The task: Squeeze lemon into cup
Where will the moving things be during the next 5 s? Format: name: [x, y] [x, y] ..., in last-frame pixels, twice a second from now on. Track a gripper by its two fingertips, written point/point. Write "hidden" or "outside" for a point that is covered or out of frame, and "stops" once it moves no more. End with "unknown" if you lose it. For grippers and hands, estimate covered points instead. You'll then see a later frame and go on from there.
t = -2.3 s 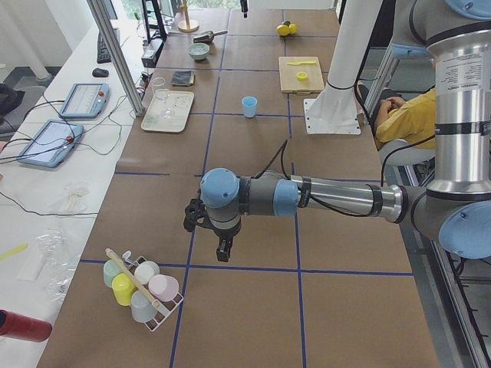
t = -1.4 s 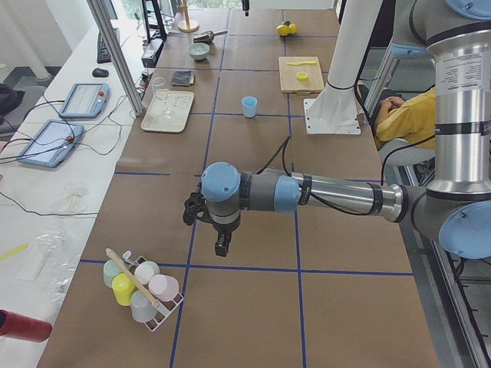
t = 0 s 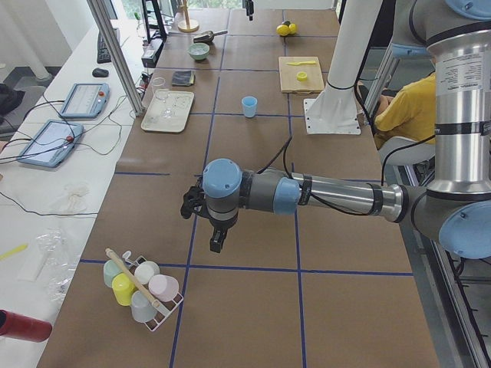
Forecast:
robot's left gripper: [219, 247]/[228, 221] [219, 246]/[228, 220] [219, 247]/[228, 220] [219, 247]/[228, 221] [220, 248]/[229, 222] [221, 249]/[230, 223] [221, 248]/[231, 222] [223, 249]/[232, 223] [224, 248]/[233, 222] [228, 247]/[237, 221] [229, 248]/[238, 221]
robot's right gripper: [252, 23]/[250, 18] [261, 40]/[259, 35] [278, 63]/[279, 57] [297, 70]/[297, 63] [302, 73]/[302, 65] [303, 78]/[302, 70] stops

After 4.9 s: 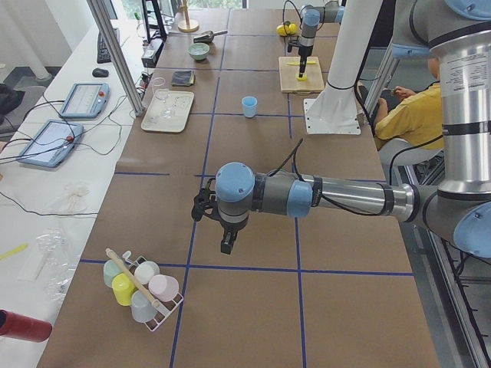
yellow lemon slice: [302, 74] [300, 72] [296, 72] [286, 78] [276, 84] [264, 92] [256, 96] [252, 99] [249, 100] hidden hidden
robot's left gripper: [229, 248]/[238, 221] [229, 248]/[238, 221] [229, 247]/[238, 221] [230, 247]/[238, 220] [231, 247]/[239, 221] [232, 246]/[240, 220] [235, 245]/[243, 219] [235, 245]/[244, 218] [235, 244]/[243, 217] [229, 232]/[240, 207] [236, 208]/[244, 186]
robot's right gripper: [301, 78]/[301, 73] [301, 76]/[301, 70] [295, 73]/[296, 68] [287, 78]/[288, 74] [271, 88]/[274, 83] [258, 96]/[261, 92] [249, 101]/[253, 96] [247, 103]/[251, 98] [247, 103]/[252, 97] [248, 91]/[254, 85] [248, 69]/[252, 62]

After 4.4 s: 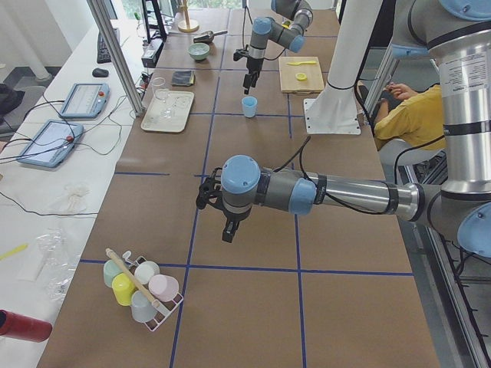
steel muddler with black tip: hidden hidden hidden [245, 197] [245, 197] [245, 196] [245, 193] [240, 169] [235, 144] [230, 114] [229, 86]
robot's left gripper: [230, 237]/[240, 212] [234, 211]/[244, 190] [235, 204]/[239, 183] [238, 201]/[238, 183] [241, 204]/[240, 189] [242, 205]/[242, 192] [242, 200]/[242, 192] [236, 193]/[237, 187] [231, 152]/[232, 147] [222, 103]/[224, 97] [224, 79]/[226, 74]
robot's right gripper: [247, 96]/[253, 90] [249, 74]/[253, 68] [246, 56]/[249, 50] [245, 46]/[246, 38] stops

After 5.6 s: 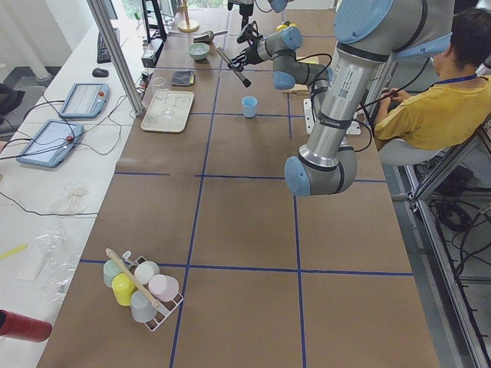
steel muddler with black tip: [233, 67] [233, 72] [235, 78] [239, 85] [242, 89] [243, 86] [244, 83] [237, 76] [230, 75] [234, 119] [237, 164]
robot's left gripper: [228, 67]/[231, 63] [227, 71]/[229, 67] [232, 78]/[234, 74] [236, 85]/[238, 82] [239, 92]/[241, 88] [240, 93]/[242, 90] [241, 85]/[243, 82] [236, 64]/[239, 60] [225, 73]/[228, 69] [220, 114]/[223, 110] [231, 165]/[232, 160]
robot's right gripper: [244, 40]/[245, 33] [245, 34]/[246, 28] [245, 33]/[246, 27] [245, 33]/[246, 27] [245, 33]/[246, 27] [245, 33]/[246, 27] [245, 33]/[246, 27] [244, 31]/[245, 26] stops

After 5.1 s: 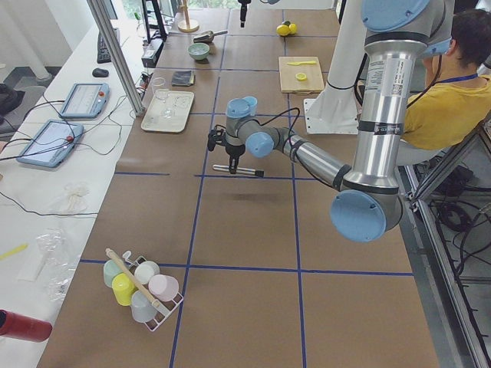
steel muddler with black tip: [238, 170] [240, 180] [241, 191] [242, 194] [242, 194] [242, 195] [242, 195] hidden hidden hidden hidden
robot's left gripper: [232, 171]/[233, 166] [237, 196]/[238, 191] [238, 199]/[238, 194] [237, 197]/[237, 192] [237, 198]/[238, 193] [238, 199]/[238, 194] [238, 199]/[239, 190] [226, 189]/[231, 173] [213, 210]/[223, 189] [214, 260]/[225, 234] [218, 265]/[226, 238]
robot's right gripper: [243, 29]/[244, 23] [243, 28]/[244, 22] [243, 28]/[244, 22] [243, 27]/[244, 22] [243, 27]/[244, 22] [243, 27]/[244, 22] [243, 27]/[244, 22] [242, 26]/[244, 20] [242, 19]/[242, 13] [244, 14]/[244, 8] [245, 11]/[245, 6]

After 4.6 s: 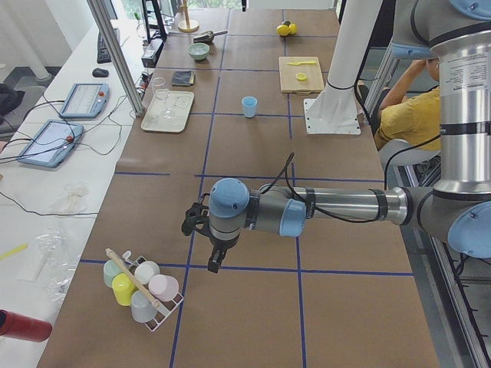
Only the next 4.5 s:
robot's left gripper: [216, 266]/[227, 239] [219, 264]/[225, 236] [225, 261]/[233, 234] [234, 265]/[241, 238] [239, 264]/[243, 236] [242, 268]/[246, 240] [238, 267]/[244, 239] [226, 263]/[232, 236] stops

